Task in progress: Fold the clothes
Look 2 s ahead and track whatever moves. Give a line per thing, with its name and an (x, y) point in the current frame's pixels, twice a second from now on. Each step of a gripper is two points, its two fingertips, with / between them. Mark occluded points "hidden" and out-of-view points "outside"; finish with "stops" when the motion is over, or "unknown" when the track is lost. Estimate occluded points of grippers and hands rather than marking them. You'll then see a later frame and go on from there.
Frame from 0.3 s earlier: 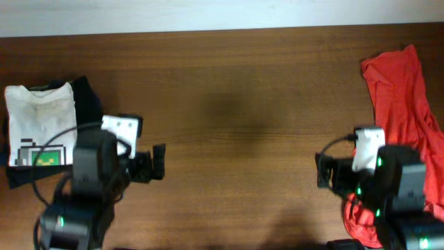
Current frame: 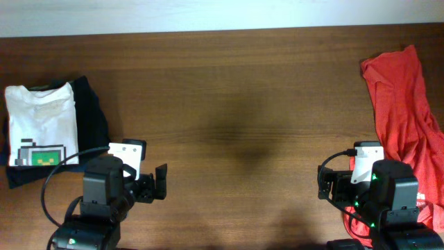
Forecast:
robot's right gripper: (319, 168)/(358, 167) (318, 160)/(356, 158) (309, 152)/(344, 150) stops

